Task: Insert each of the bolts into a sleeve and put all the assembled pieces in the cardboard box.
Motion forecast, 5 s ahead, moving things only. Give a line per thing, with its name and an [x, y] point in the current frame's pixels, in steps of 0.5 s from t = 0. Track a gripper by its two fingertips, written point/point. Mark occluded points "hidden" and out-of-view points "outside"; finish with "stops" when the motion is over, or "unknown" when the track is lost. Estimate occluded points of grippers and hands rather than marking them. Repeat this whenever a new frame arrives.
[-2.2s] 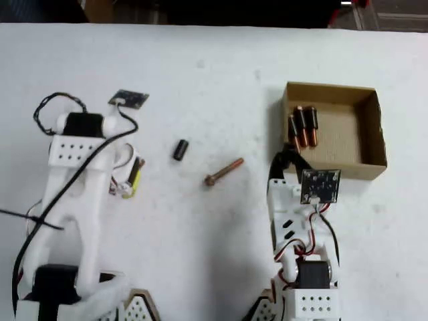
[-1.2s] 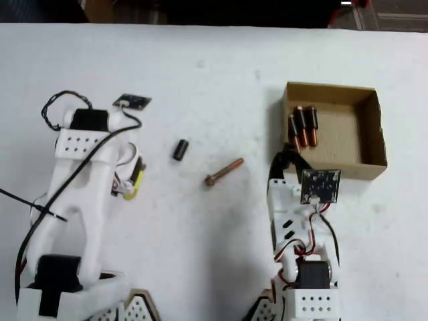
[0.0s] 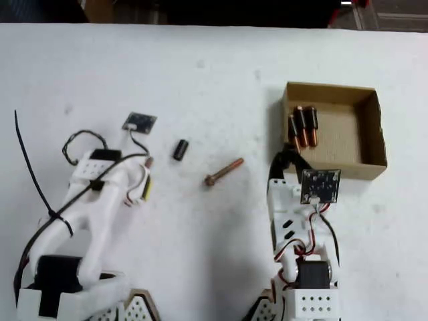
copper bolt: [141, 178] [143, 177] [143, 177] [143, 177] [141, 176] [140, 176] [139, 171] [134, 167] hidden hidden [140, 183]
left gripper: [132, 191]/[145, 197] [133, 194]/[148, 200] [131, 190]/[146, 195] [134, 181]/[150, 185] [135, 182]/[147, 186] [135, 184]/[144, 187] [134, 179]/[143, 182] [130, 171]/[139, 175] [127, 172]/[134, 178] [123, 174]/[126, 182] [126, 179]/[126, 187]

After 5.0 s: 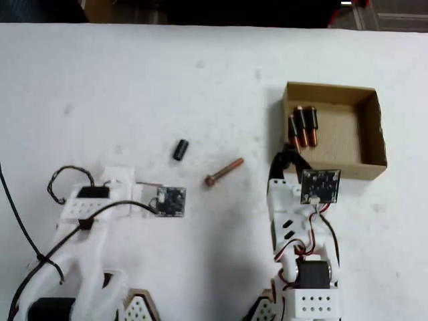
left gripper: [126, 179]/[126, 187] [126, 180]/[126, 190] [123, 178]/[129, 189] [121, 175]/[132, 188] [121, 173]/[136, 183] [115, 173]/[132, 179] [112, 174]/[127, 179] [112, 173]/[126, 177] [118, 175]/[134, 179] [117, 177]/[134, 181] [117, 180]/[133, 184]

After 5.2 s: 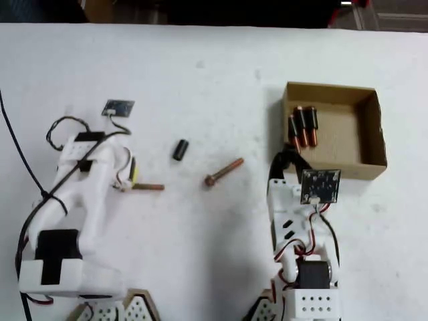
left gripper: [117, 181]/[132, 185] [116, 183]/[128, 186] [116, 183]/[128, 186] [120, 180]/[131, 184] [119, 175]/[129, 181] [116, 173]/[126, 179] [116, 176]/[128, 181] [116, 180]/[130, 183] [114, 188]/[126, 186] stops

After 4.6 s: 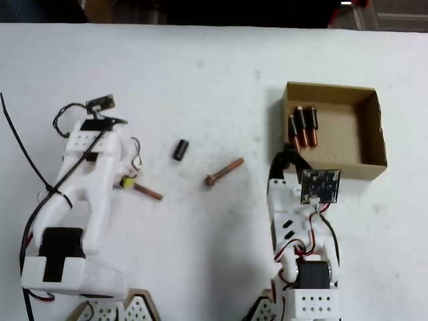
left gripper: [115, 188]/[126, 185] [118, 188]/[129, 185] [121, 189]/[132, 185] [122, 189]/[133, 185] [123, 190]/[134, 186] [122, 192]/[135, 186] [121, 192]/[143, 178] [122, 189]/[145, 174] [125, 186]/[146, 172] [125, 186]/[141, 175] [126, 184]/[134, 180]

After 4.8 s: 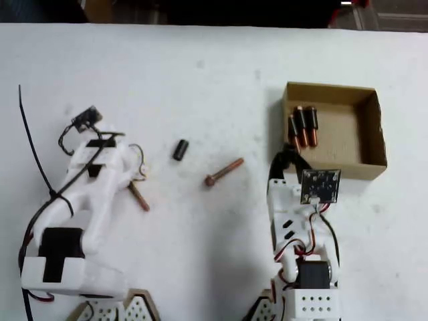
black sleeve: [288, 154] [288, 154] [288, 154] [288, 154] [275, 157] [259, 160] [243, 162] [225, 158] [212, 155] [209, 156] [220, 152]
left gripper: [126, 185]/[134, 180] [126, 183]/[134, 180] [128, 181]/[137, 181] [130, 180]/[139, 181] [131, 178]/[140, 180] [131, 177]/[140, 180] [131, 175]/[140, 179] [131, 175]/[140, 179] [131, 175]/[140, 179] [134, 175]/[143, 179] [138, 176]/[147, 181]
right gripper: [280, 155]/[294, 153] [280, 155]/[294, 153] [280, 155]/[294, 153] [280, 155]/[294, 153] [268, 158]/[282, 155] [252, 162]/[266, 157] [236, 165]/[250, 159] [218, 162]/[232, 155] [205, 158]/[218, 151] [202, 159]/[217, 152] [213, 155]/[228, 150]

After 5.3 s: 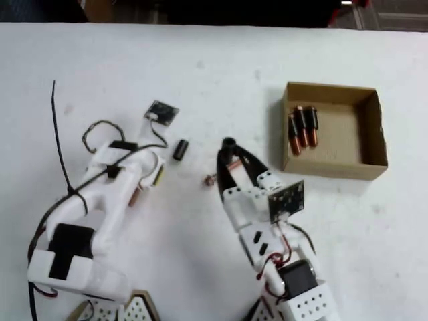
copper bolt: [140, 188] [140, 188] [140, 188] [140, 188] [140, 188] [142, 186] [144, 179] [147, 145] [154, 102] [171, 96] [199, 103]
black sleeve: [229, 150] [251, 147] [236, 150] [220, 153] [205, 156] [205, 160] [205, 163] stops
left gripper: [140, 177]/[150, 182] [141, 177]/[150, 182] [141, 177]/[150, 182] [141, 177]/[150, 182] [141, 177]/[150, 182] [143, 175]/[152, 180] [145, 169]/[154, 173] [146, 138]/[156, 142] [150, 101]/[160, 103] [166, 99]/[176, 101] [193, 104]/[204, 108]
right gripper: [221, 152]/[236, 148] [244, 148]/[259, 146] [229, 152]/[243, 148] [213, 156]/[228, 150] [198, 160]/[212, 152] [198, 165]/[212, 156] stops

